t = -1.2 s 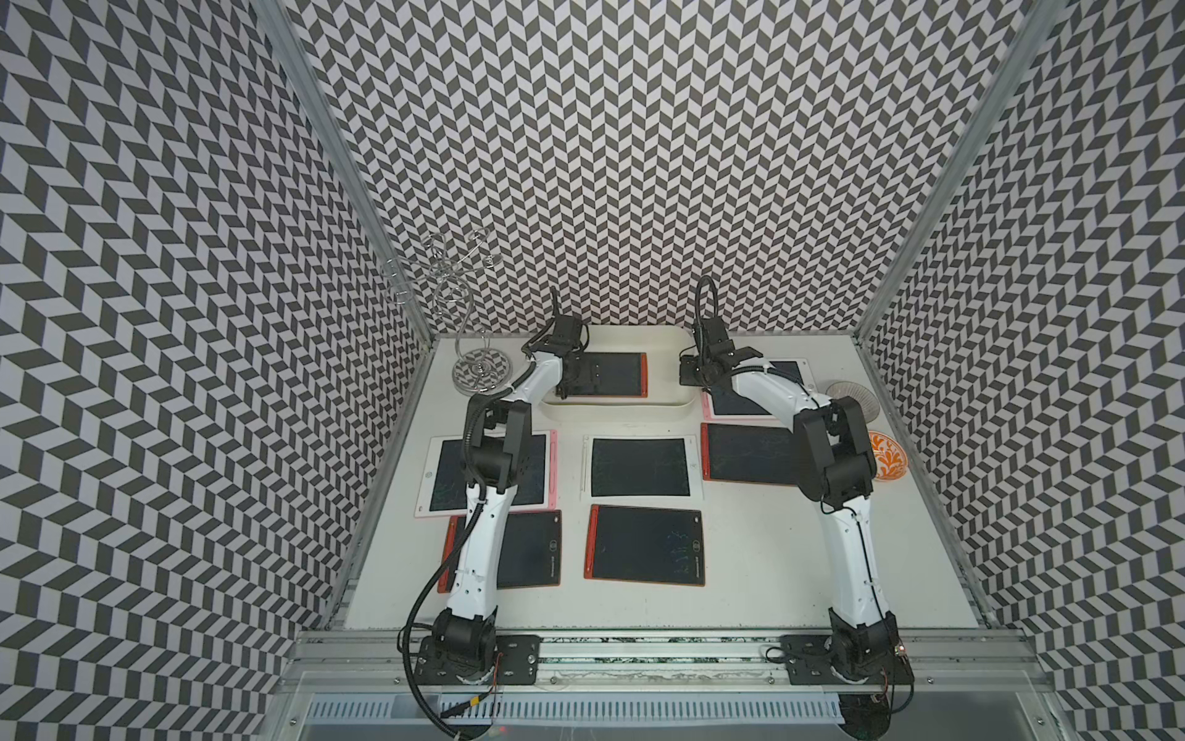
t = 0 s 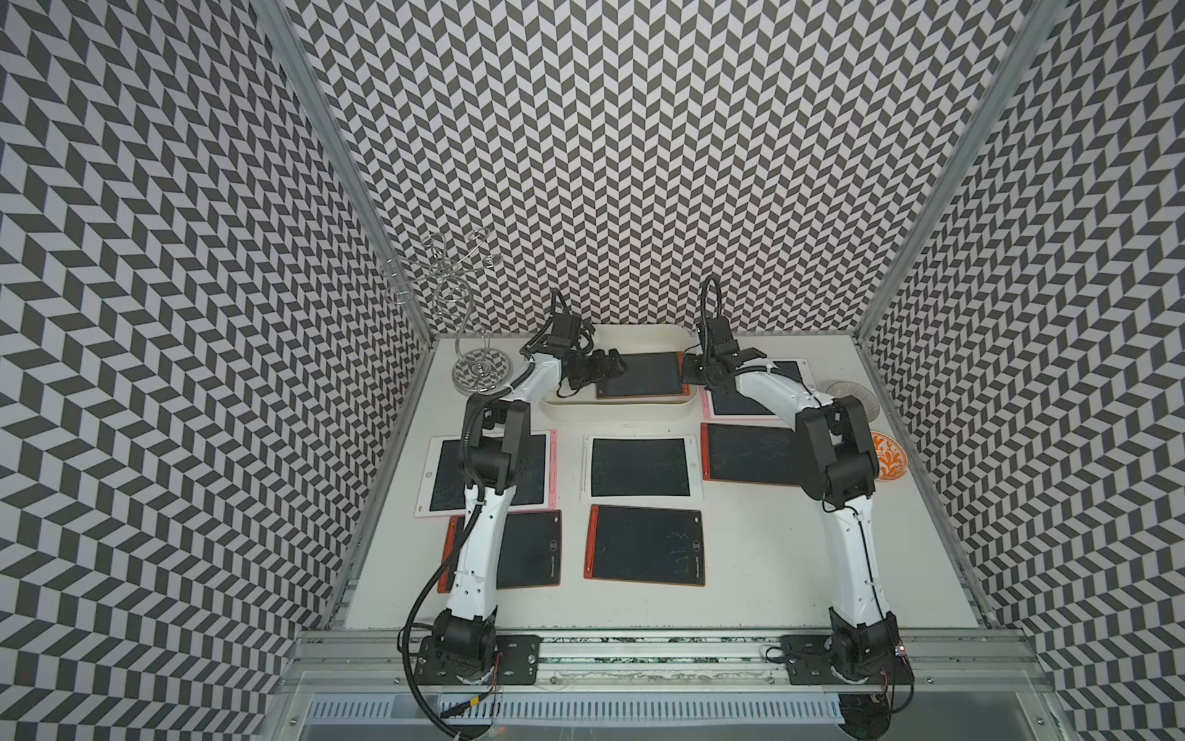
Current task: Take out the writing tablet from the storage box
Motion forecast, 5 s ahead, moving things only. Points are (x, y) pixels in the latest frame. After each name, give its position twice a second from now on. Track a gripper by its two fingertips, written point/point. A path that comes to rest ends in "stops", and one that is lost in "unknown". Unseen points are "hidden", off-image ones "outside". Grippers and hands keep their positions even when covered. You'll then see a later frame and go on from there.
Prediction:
red-framed writing tablet: (643, 376) (645, 367) (644, 363) (643, 360) (643, 359) (641, 359) (633, 352) (632, 360) (659, 403) (705, 450) (751, 489)
robot's left gripper: (599, 377)/(629, 368) (605, 352)/(633, 341) (611, 358)/(637, 347) (607, 356)/(616, 352) (609, 353)/(610, 353) (610, 350)/(611, 350) (603, 349)/(603, 348) (593, 344)/(593, 344) (605, 404)/(605, 403) (660, 452)/(660, 451) (702, 483)/(702, 483)
robot's right gripper: (689, 371)/(691, 371) (689, 371)/(691, 371) (688, 370)/(689, 370) (687, 369)/(689, 370) (688, 369)/(690, 370) (688, 370)/(689, 371) (679, 363)/(712, 367) (691, 329)/(732, 335) (706, 321)/(748, 329) (713, 352)/(755, 361) (719, 366)/(761, 375)

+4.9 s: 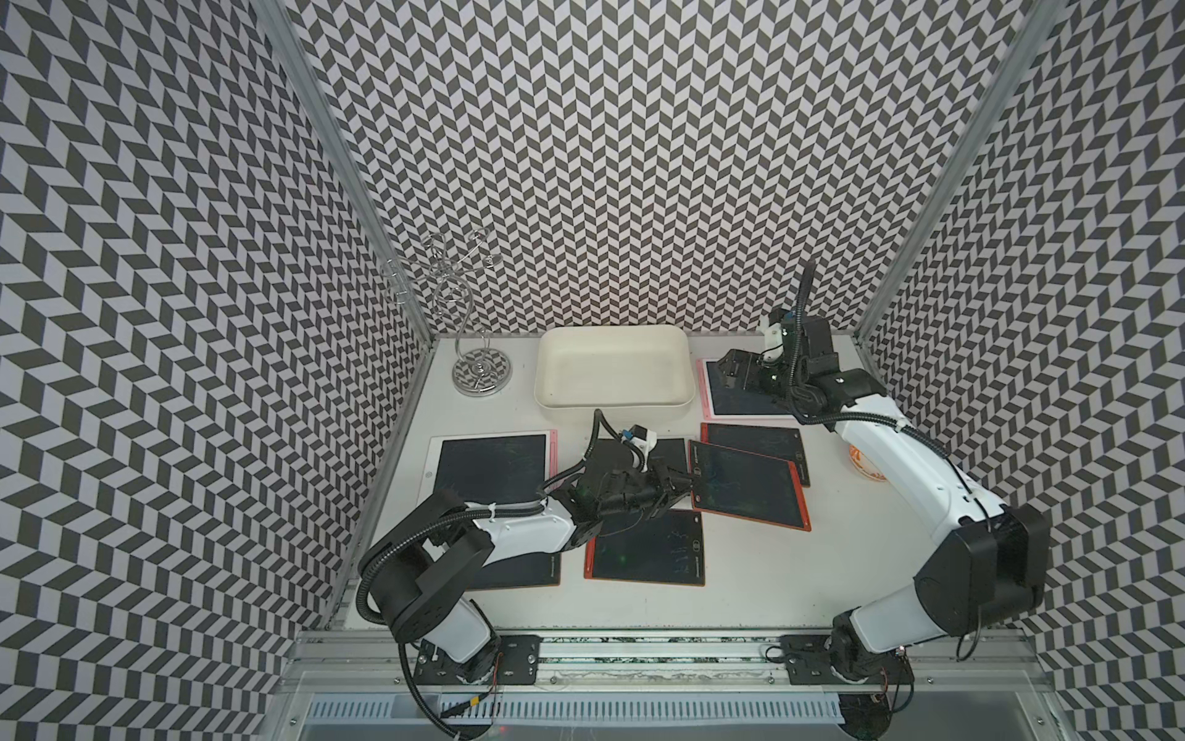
red-framed writing tablet: (748, 485) (769, 508) (789, 516) (795, 522) stops
robot's left gripper: (699, 482)/(699, 482) (721, 509)/(721, 509) (744, 517)/(744, 517) (745, 522)/(749, 518) (739, 527)/(750, 519) (723, 524)/(757, 506) (688, 449)/(725, 442) (558, 397)/(601, 392) (494, 411)/(545, 406) (470, 436)/(520, 431) (472, 440)/(521, 436)
robot's right gripper: (718, 366)/(760, 374) (721, 371)/(764, 379) (722, 373)/(764, 381) (724, 374)/(766, 382) (723, 375)/(765, 383) (725, 374)/(768, 382) (744, 361)/(788, 373) (757, 370)/(804, 380) (771, 383)/(819, 391) (781, 390)/(828, 399) (785, 403)/(831, 410)

